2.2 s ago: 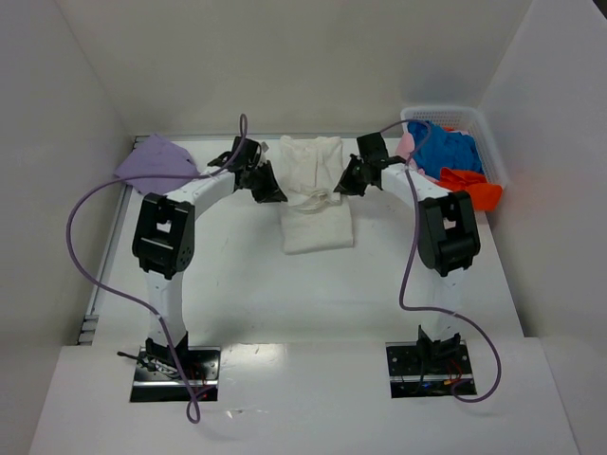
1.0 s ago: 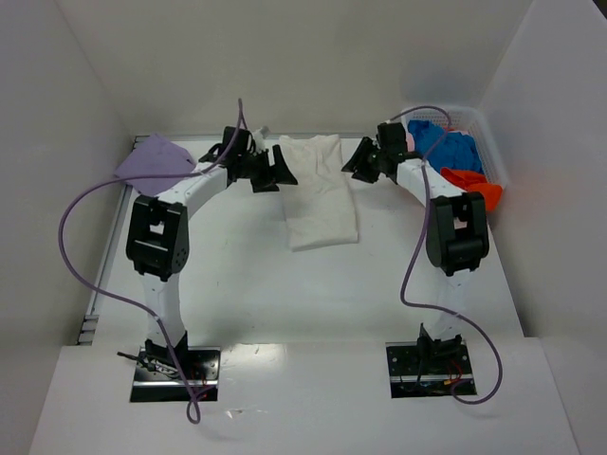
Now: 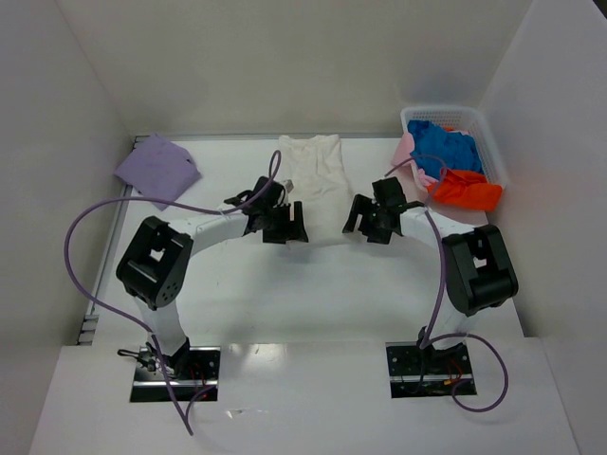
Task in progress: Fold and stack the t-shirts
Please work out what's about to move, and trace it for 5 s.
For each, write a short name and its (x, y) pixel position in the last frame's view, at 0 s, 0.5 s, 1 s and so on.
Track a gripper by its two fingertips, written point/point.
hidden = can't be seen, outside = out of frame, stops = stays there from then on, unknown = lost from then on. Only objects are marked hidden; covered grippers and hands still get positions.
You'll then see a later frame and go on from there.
white t-shirt: (318, 192) (318, 192) (318, 192) (314, 196) (304, 205) (293, 208) (289, 206) (288, 201) stops
robot's left gripper: (286, 241)/(307, 239) (285, 244)/(305, 241) (296, 244)/(301, 243) (295, 246)/(295, 246) (276, 251)/(276, 251) (263, 215)/(263, 215) (258, 195)/(258, 195) (255, 182)/(255, 182) (235, 186)/(256, 176) (253, 200)/(274, 192) (271, 179)/(290, 172)
robot's right gripper: (344, 230)/(367, 239) (344, 230)/(364, 237) (348, 234)/(354, 236) (348, 240)/(348, 240) (339, 243)/(339, 243) (330, 202)/(330, 202) (319, 179)/(319, 179) (313, 166)/(313, 166) (320, 156)/(337, 163) (318, 191)/(331, 195) (309, 197)/(323, 201)

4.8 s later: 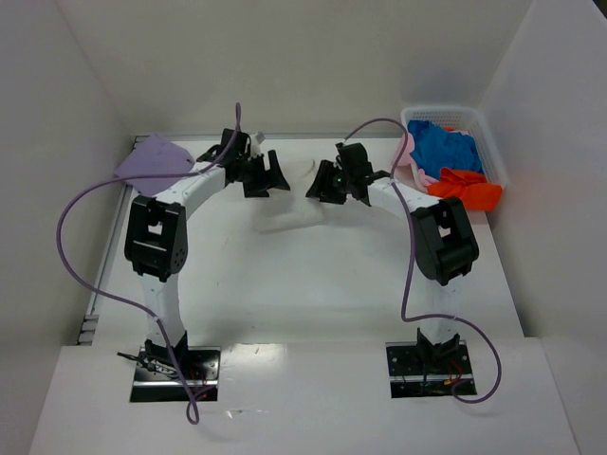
white t-shirt: (287, 197) (287, 197) (288, 198) (291, 203) (296, 209) (297, 215) stops
robot's left gripper: (269, 195)/(289, 188) (286, 165)/(296, 160) (296, 174)/(297, 174) (297, 173)/(298, 173) (303, 176)/(304, 176) (305, 187)/(306, 187) (284, 175)/(303, 170) (274, 188)/(282, 187) (277, 208)/(277, 208) (272, 214)/(273, 214) (253, 202)/(276, 199)
robot's right gripper: (307, 195)/(320, 199) (311, 200)/(320, 202) (314, 212)/(315, 213) (315, 220)/(316, 221) (320, 232)/(321, 233) (320, 238)/(321, 239) (322, 197)/(340, 203) (327, 191)/(327, 191) (321, 214)/(321, 214) (326, 216)/(326, 216) (324, 187)/(346, 193)

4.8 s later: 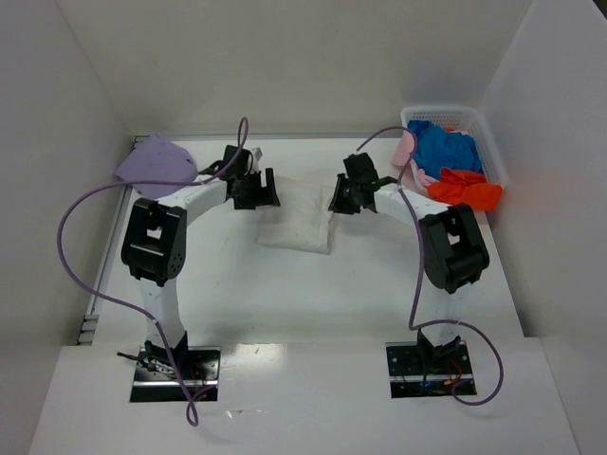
white t-shirt: (297, 216) (298, 216) (298, 216) (303, 217) (309, 219) (312, 220) (284, 188) (248, 160) (211, 144) (186, 145) (163, 147)
robot's left gripper: (256, 207)/(278, 204) (255, 213)/(276, 207) (266, 213)/(283, 207) (281, 221)/(296, 213) (289, 225)/(298, 216) (296, 223)/(296, 223) (268, 184)/(268, 184) (230, 161)/(230, 161) (205, 123)/(205, 123) (172, 137)/(172, 137) (139, 131)/(139, 131)
robot's right gripper: (330, 208)/(335, 209) (331, 193)/(339, 194) (327, 201)/(328, 201) (325, 209)/(325, 209) (324, 209)/(324, 209) (325, 208)/(326, 208) (337, 160)/(361, 167) (343, 201)/(367, 208) (347, 207)/(371, 216) (346, 209)/(370, 218) (346, 213)/(370, 221)

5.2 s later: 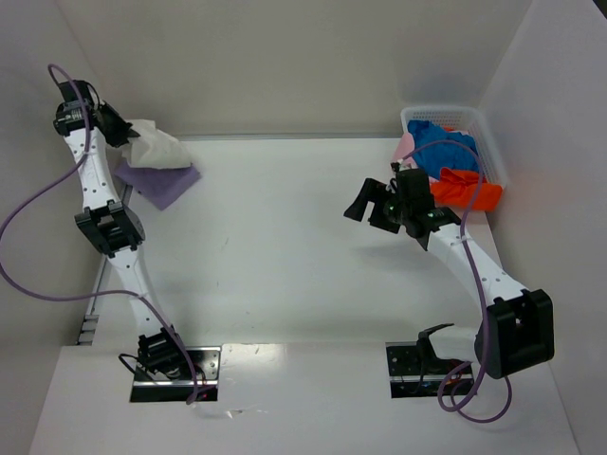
white t-shirt: (156, 147) (168, 157) (170, 171) stops
robot's left gripper: (138, 135)/(138, 135) (152, 157)/(153, 155) (158, 196)/(169, 179) (132, 180)/(147, 160) (132, 184)/(139, 175) (136, 196)/(143, 187) (154, 135)/(171, 121) (173, 162)/(189, 150) (162, 159)/(182, 145) (158, 175)/(179, 161) (174, 186)/(197, 175)

